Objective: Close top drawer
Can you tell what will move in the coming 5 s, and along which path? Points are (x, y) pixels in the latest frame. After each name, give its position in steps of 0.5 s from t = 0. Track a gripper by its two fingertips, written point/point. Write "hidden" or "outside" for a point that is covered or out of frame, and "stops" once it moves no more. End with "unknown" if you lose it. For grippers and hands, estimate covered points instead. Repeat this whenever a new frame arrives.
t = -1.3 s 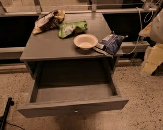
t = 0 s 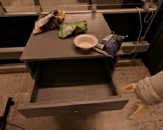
gray wooden drawer: (74, 89) (74, 89) (74, 89) (74, 89) (74, 89) (74, 89) (74, 89) (74, 88) (74, 87) (74, 83) (74, 82)
robot gripper: (121, 90)/(128, 118) (119, 108)/(121, 116) (118, 114)/(119, 116) (106, 115)/(106, 118) (89, 114)/(89, 116) (86, 112)/(86, 114) (84, 109)/(84, 111) (81, 108)/(81, 109) (80, 107)/(80, 108) (81, 103)/(81, 105) (81, 101)/(81, 103)

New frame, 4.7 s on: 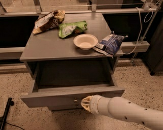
gray wooden drawer: (74, 82) (74, 82) (73, 79) (73, 77) (73, 75) (73, 74) (73, 73) (73, 71) (73, 70) stops
robot gripper: (81, 102)/(81, 104) (80, 100)/(80, 102) (81, 99)/(81, 101) (81, 95)/(81, 97) (82, 93)/(82, 95) (81, 90)/(81, 92) (80, 89)/(80, 91) (79, 87)/(79, 89) (79, 85)/(79, 86) (79, 84)/(79, 85) (79, 86)/(79, 87)

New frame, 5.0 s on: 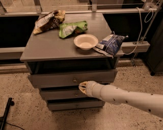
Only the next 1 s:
robot gripper: (79, 86)/(79, 87) (80, 84)/(80, 86) (81, 79)/(81, 81)

